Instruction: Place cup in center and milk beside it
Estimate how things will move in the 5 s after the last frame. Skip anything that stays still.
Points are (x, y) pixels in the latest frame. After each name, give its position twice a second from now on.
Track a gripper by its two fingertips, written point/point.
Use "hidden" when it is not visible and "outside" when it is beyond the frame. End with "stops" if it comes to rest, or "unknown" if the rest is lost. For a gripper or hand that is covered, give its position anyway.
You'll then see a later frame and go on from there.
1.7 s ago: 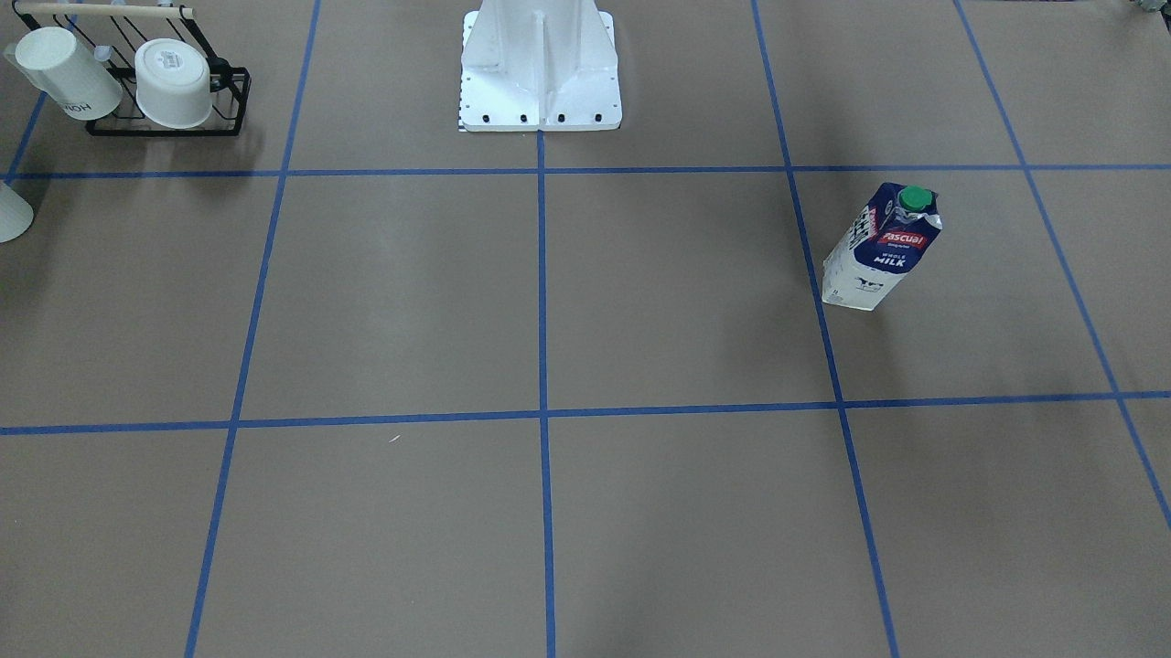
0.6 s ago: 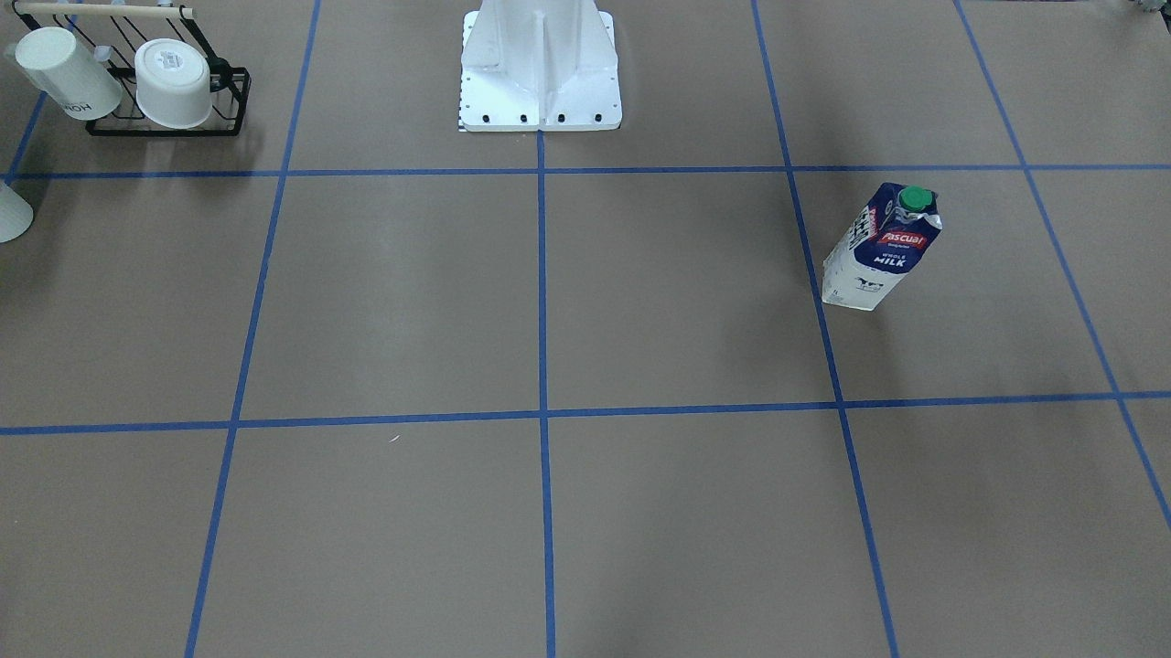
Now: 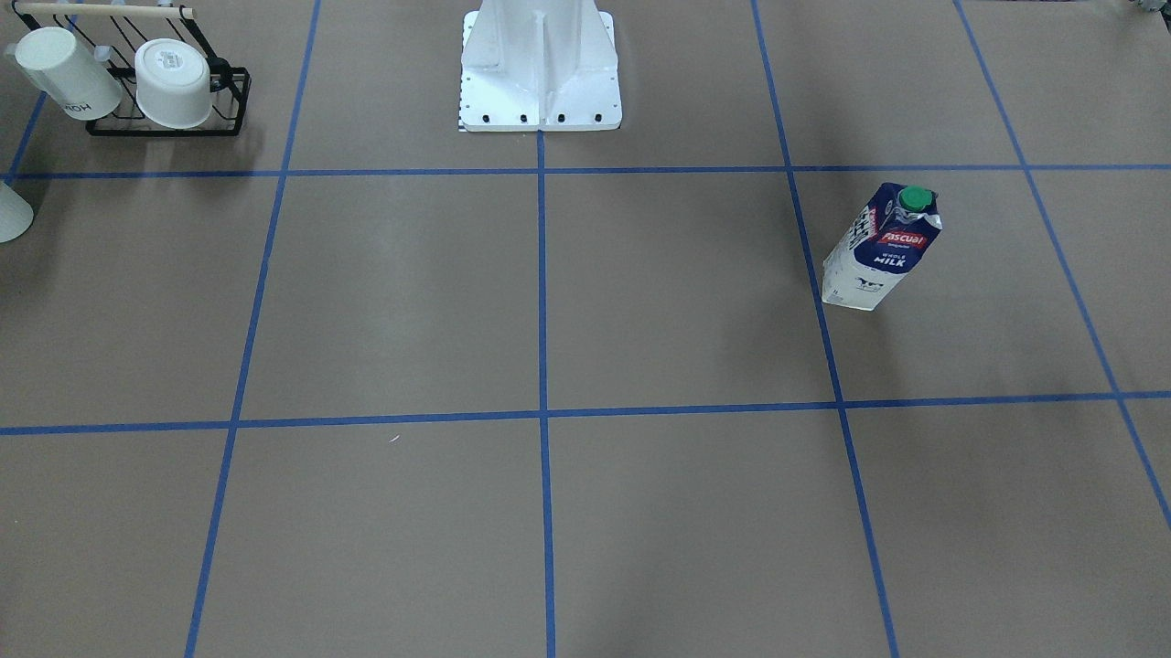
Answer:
white mug: (2, 210) (5, 214) (11, 222) (76, 288) (165, 377) (307, 408) (471, 416) (525, 406) (526, 398) (520, 397) (516, 397)
robot's right gripper: outside outside outside outside (51, 377)/(47, 378) (351, 435)/(347, 435) (470, 420)/(467, 420) (499, 395)/(496, 395) (495, 387)/(490, 386) (513, 369)/(466, 361) (458, 363)/(387, 353)

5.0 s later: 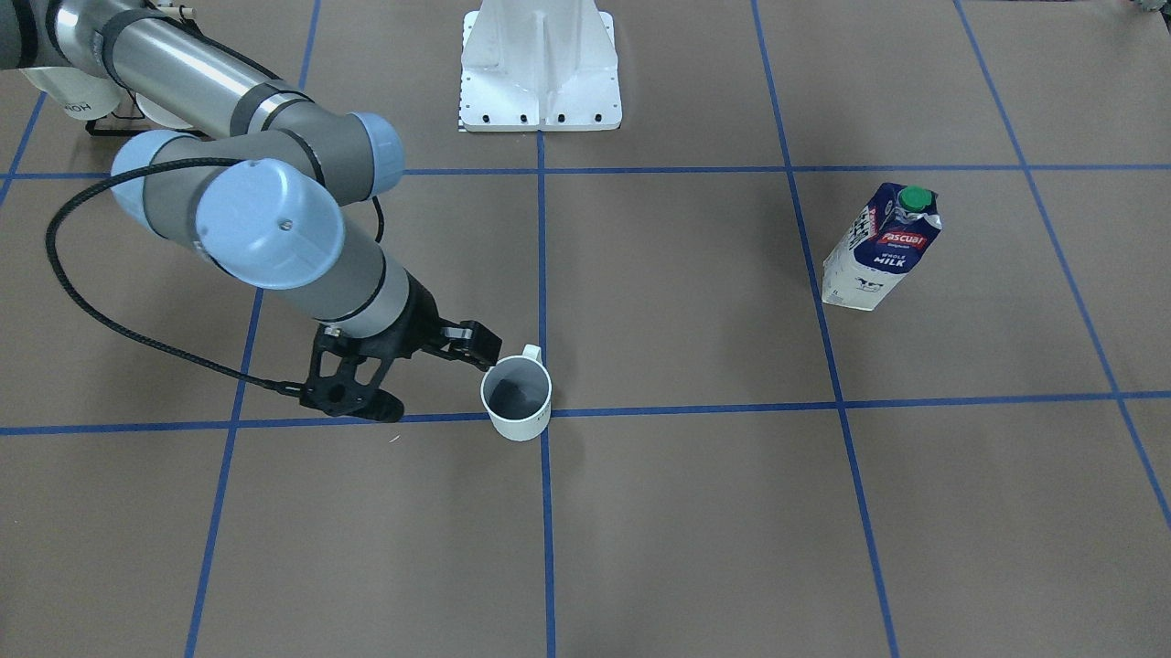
blue and white milk carton: (880, 247) (880, 247) (880, 247) (880, 247) (880, 247) (880, 247) (881, 242) (883, 235) (826, 248) (744, 290) (656, 344)
robot's left gripper: outside (1085, 204)/(1017, 193) (961, 210)/(888, 197) (953, 209)/(880, 196) (949, 218)/(878, 206) (941, 233)/(872, 219) (926, 229)/(865, 216) (918, 217)/(881, 209) (869, 223)/(827, 218) (761, 285)/(720, 285) (661, 341)/(621, 344)
robot's right gripper: (458, 363)/(387, 353) (311, 364)/(240, 358) (216, 371)/(142, 368) (209, 368)/(136, 363) (215, 367)/(142, 362) (219, 367)/(146, 361) stops

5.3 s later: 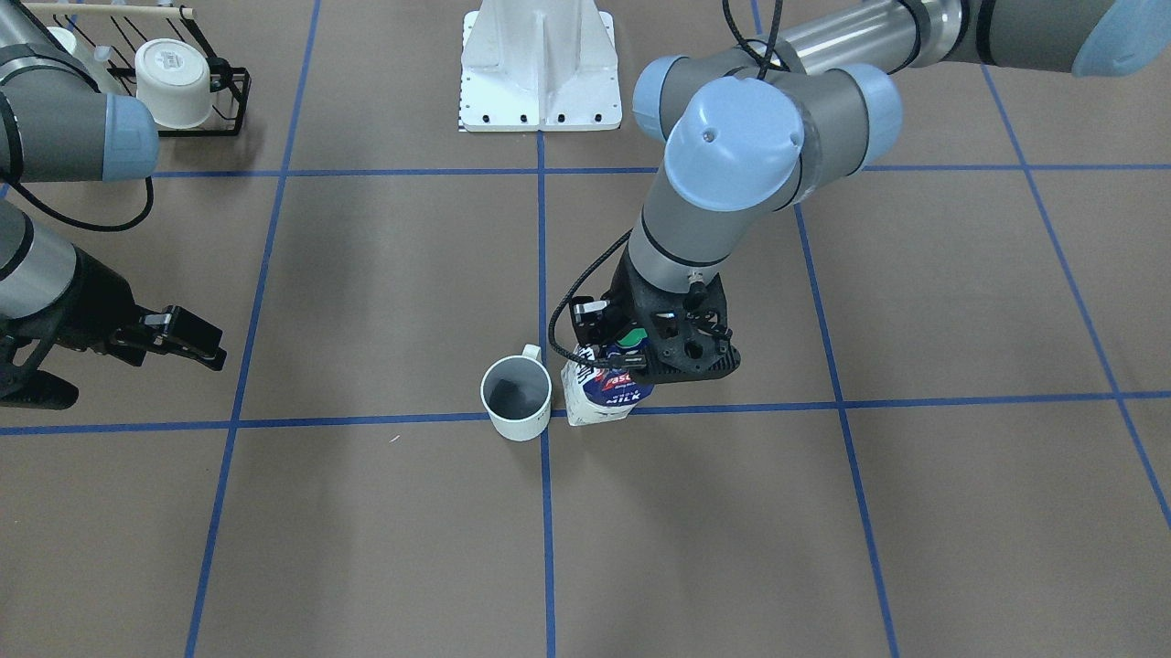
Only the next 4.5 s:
robot's left gripper: (636, 364)/(597, 368) (623, 370)/(583, 373) (628, 355)/(551, 360) (723, 313)/(640, 316) (931, 304)/(852, 305) (1088, 324)/(1014, 326) outside/(1157, 304) outside outside outside
robot's right gripper: (219, 364)/(145, 361) (225, 362)/(150, 360) (223, 353)/(147, 352) (200, 361)/(122, 358) (141, 377)/(62, 373) outside outside outside outside outside

